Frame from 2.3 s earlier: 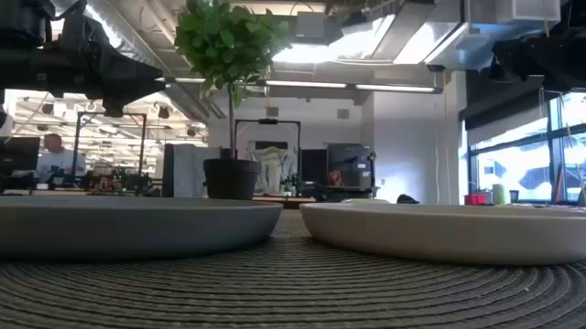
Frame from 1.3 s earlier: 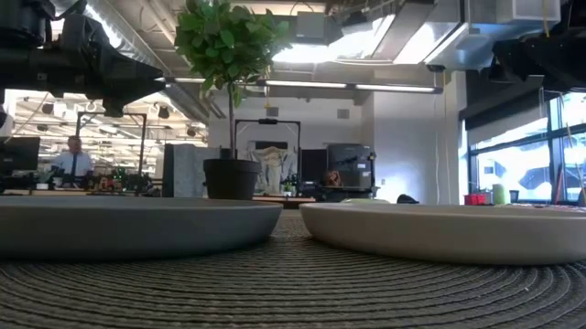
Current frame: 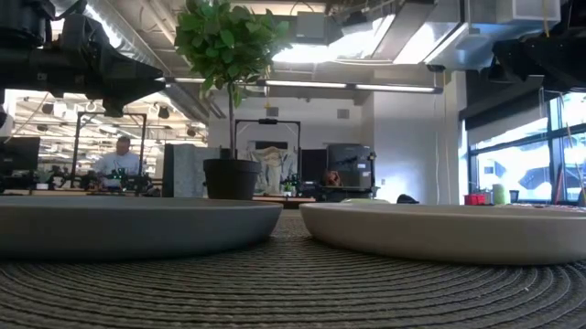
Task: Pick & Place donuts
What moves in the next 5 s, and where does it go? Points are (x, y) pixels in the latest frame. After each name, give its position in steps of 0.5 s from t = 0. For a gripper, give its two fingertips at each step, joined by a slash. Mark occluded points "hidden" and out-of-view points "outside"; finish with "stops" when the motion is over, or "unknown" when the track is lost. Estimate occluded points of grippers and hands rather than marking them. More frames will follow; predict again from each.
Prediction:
green frosted donut: (364, 209) (364, 209) (364, 209) (364, 209) (364, 209) (364, 209) (364, 209) (364, 209) (364, 209) (364, 208) (362, 194)
robot's left gripper: (165, 87)/(162, 77) (165, 87)/(162, 77) (165, 87)/(162, 77) (165, 87)/(162, 77) (165, 87)/(162, 77) (165, 88)/(163, 78) (165, 88)/(163, 78) (165, 89)/(164, 80) (164, 94)/(165, 85) stops
robot's right gripper: (529, 45)/(498, 47) (529, 45)/(498, 47) (529, 45)/(498, 47) (525, 47)/(496, 47) (566, 29)/(522, 36) (495, 57)/(473, 73) (423, 66)/(422, 78) (385, 153)/(393, 154) (369, 190)/(378, 191) (372, 204)/(380, 204) (374, 196)/(375, 196)

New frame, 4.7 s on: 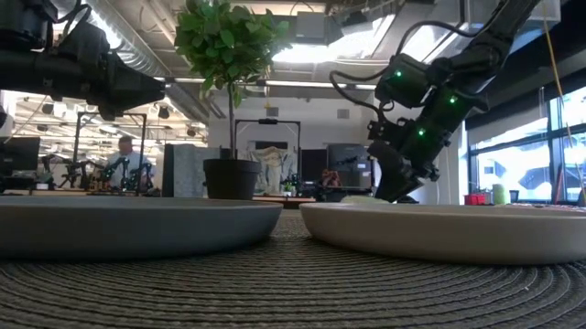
green frosted donut: (364, 207) (361, 186) (402, 141) (398, 195) (402, 201) (407, 207) stops
pink frosted donut: (540, 218) (540, 218) (540, 218) (540, 218) (540, 218) (540, 218) (539, 217) (538, 216) (537, 216) (507, 166) (477, 117)
robot's right gripper: (374, 205)/(377, 205) (368, 168)/(368, 168) (403, 135)/(403, 135) (400, 180)/(400, 180) (407, 184)/(406, 185) (456, 171)/(456, 172) (527, 195)/(531, 195) (539, 218)/(543, 217) (540, 223)/(541, 223) (521, 179)/(521, 179) (462, 81)/(462, 81)

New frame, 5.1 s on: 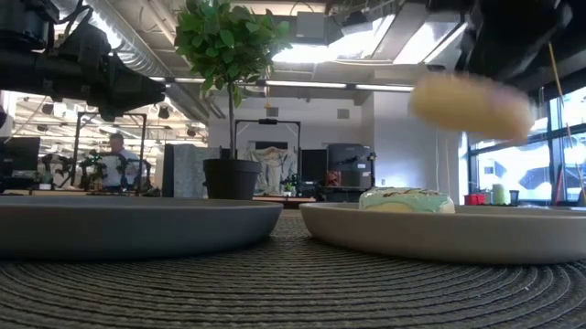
pink frosted donut: (472, 107) (479, 179) (473, 202) (466, 213) stops
robot's left gripper: (164, 99)/(165, 91) (164, 99)/(165, 91) (164, 99)/(165, 91) (165, 97)/(165, 88) (165, 70)/(159, 55) (160, 150)/(161, 140) (166, 174)/(172, 169) (168, 195)/(173, 191) (162, 209)/(167, 207) (163, 209)/(164, 208) (202, 143)/(202, 143)
robot's right gripper: (460, 106)/(460, 106) (450, 164)/(450, 165) (452, 179)/(450, 181) (460, 163)/(450, 171) (491, 106)/(484, 113) (470, 100)/(466, 109) stops

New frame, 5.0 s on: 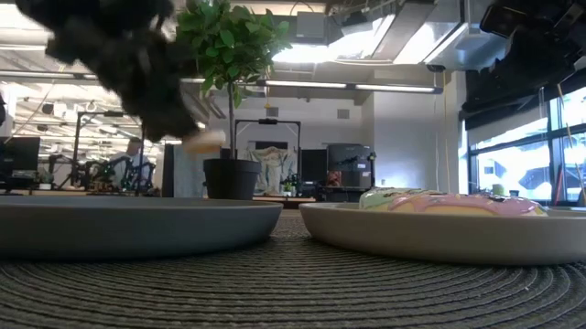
small chocolate sprinkled donut: (202, 142) (154, 193) (161, 202) (156, 200) (153, 200) (159, 208) stops
robot's left gripper: (202, 143)/(202, 143) (157, 191)/(157, 191) (163, 203)/(163, 202) (161, 203)/(161, 202) (157, 201)/(154, 197) (105, 189)/(102, 182) outside outside outside outside outside
robot's right gripper: (468, 103)/(464, 110) (467, 102)/(463, 109) (466, 102)/(462, 109) (466, 102)/(462, 109) (467, 103)/(463, 110) (467, 105)/(463, 112) (467, 119)/(463, 124) stops

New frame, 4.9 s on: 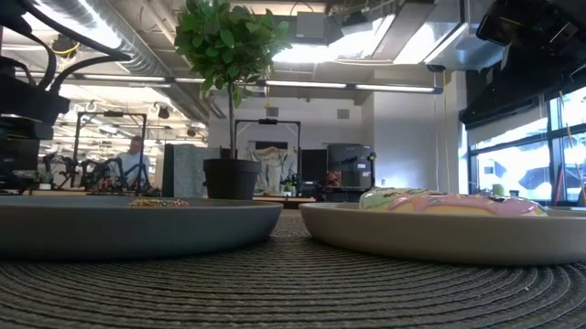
chocolate drizzled donut: hidden hidden (42, 121) (238, 62) (327, 130) (362, 154) (363, 179) (364, 185) (369, 187) stops
robot's left gripper: outside outside (73, 112)/(73, 112) (250, 65)/(250, 65) (340, 128)/(340, 128) (366, 152)/(366, 152) (366, 178)/(366, 177) (366, 175)/(366, 175) (362, 173)/(364, 174) (271, 126)/(268, 120) (84, 130)/(58, 118)

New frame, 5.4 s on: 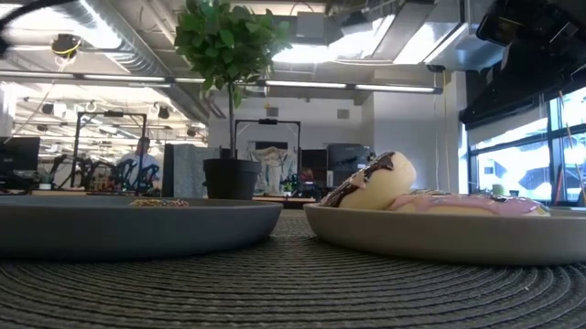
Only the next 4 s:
robot's right gripper: (466, 116)/(462, 122) (466, 116)/(461, 122) (471, 117)/(467, 124) (470, 115)/(466, 123) (469, 115)/(466, 123) (465, 113)/(462, 121) (460, 111)/(459, 119) (461, 111)/(459, 119) (441, 91)/(441, 99)

